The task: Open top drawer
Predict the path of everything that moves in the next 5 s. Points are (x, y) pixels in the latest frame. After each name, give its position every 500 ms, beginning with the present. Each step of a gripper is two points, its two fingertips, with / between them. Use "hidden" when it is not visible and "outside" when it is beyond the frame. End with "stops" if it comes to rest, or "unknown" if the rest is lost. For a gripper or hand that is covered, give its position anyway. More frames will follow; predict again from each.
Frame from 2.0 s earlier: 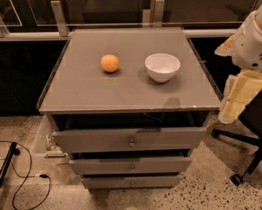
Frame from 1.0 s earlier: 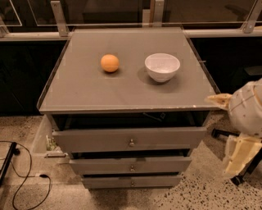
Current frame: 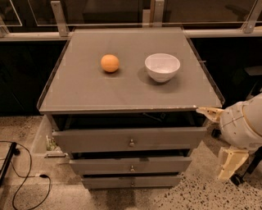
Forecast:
grey top drawer: (129, 131) (129, 131) (129, 131) (129, 131) (129, 131) (129, 131) (129, 131) (129, 131) (129, 133) (129, 136) (129, 137)
black snack bar: (154, 114) (154, 114) (154, 114) (154, 114) (154, 114) (154, 114) (154, 114) (154, 114) (154, 115) (155, 118) (155, 119)
robot gripper: (196, 110)/(221, 180) (184, 121)/(206, 183) (172, 127)/(190, 185) (168, 124)/(185, 177) (173, 118)/(187, 167) (174, 119)/(187, 167) (173, 120)/(185, 165) (173, 121)/(182, 164) (173, 126)/(177, 157) (172, 130)/(175, 150) (172, 131)/(175, 148)

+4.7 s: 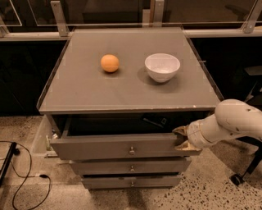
grey top drawer: (129, 137) (129, 137) (129, 137) (129, 138) (129, 139) (129, 141) (129, 143) (129, 144) (130, 144) (130, 148) (130, 152)
black snack bar: (155, 119) (155, 119) (155, 119) (155, 121) (155, 123) (156, 125) (156, 128) (156, 128) (157, 129) (157, 135) (158, 141)
robot gripper: (172, 131)/(175, 148) (172, 131)/(175, 148) (172, 131)/(175, 148) (172, 132)/(177, 156) (173, 135)/(178, 159) (174, 138)/(178, 159) (175, 141)/(178, 159) (175, 141)/(179, 162) (176, 141)/(183, 171) (178, 149)/(185, 175) (181, 157)/(186, 179)

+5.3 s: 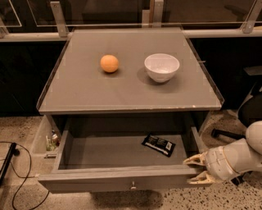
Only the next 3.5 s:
grey top drawer: (130, 155) (130, 156) (130, 157) (130, 157) (130, 160) (130, 164) (131, 168) (131, 168)
black snack bar: (158, 145) (159, 146) (159, 148) (159, 148) (159, 151) (160, 155) (161, 160) (161, 160)
robot gripper: (183, 162)/(187, 181) (184, 160)/(192, 189) (185, 158)/(198, 198) (180, 159)/(198, 203) (184, 166)/(196, 201) (190, 175)/(195, 199) (191, 183)/(197, 205) (191, 183)/(198, 205)

